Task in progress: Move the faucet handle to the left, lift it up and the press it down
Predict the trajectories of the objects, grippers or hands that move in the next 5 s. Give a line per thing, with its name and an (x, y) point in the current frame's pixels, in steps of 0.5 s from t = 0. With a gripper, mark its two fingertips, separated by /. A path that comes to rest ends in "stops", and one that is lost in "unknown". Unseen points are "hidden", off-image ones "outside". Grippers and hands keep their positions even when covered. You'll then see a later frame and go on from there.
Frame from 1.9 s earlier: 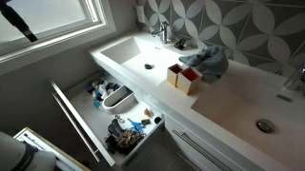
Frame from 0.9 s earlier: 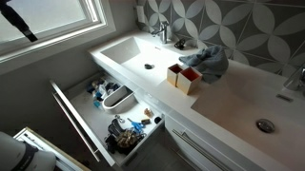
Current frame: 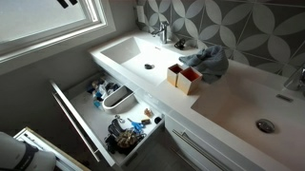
gripper: (75, 3)/(67, 7) outside/(104, 0) outside outside (146, 7)/(140, 6) (156, 11)/(155, 11) (162, 14)/(162, 14) (163, 17)/(163, 17) (168, 18)/(168, 18) (170, 21)/(170, 21) (169, 23)/(169, 23)

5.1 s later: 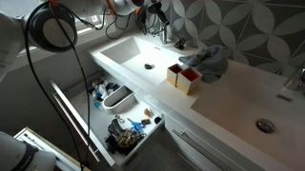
gripper: (168, 23)/(168, 23) (161, 25)/(161, 25) (157, 26)/(157, 26) (155, 26)/(155, 26) (154, 29)/(154, 29) (154, 29)/(154, 29) (153, 29)/(153, 29) (153, 29)/(153, 29) (153, 29)/(153, 29) (155, 27)/(155, 27) (156, 25)/(156, 25)

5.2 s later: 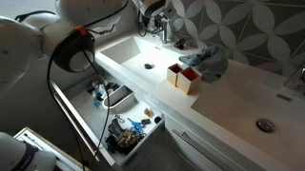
gripper: (156, 25)/(156, 25) (156, 25)/(156, 25) (154, 27)/(154, 26) (155, 30)/(155, 30) (159, 23)/(158, 19) (156, 17)/(152, 7) (157, 16)/(152, 5) (154, 17)/(152, 12) (152, 18)/(152, 18) (152, 20)/(152, 20) (152, 23)/(151, 23)

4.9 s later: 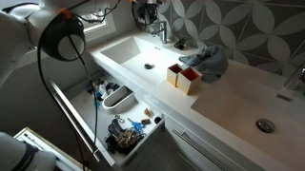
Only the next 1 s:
gripper: (152, 23)/(151, 23) (152, 18)/(151, 16) (149, 11)/(141, 6)

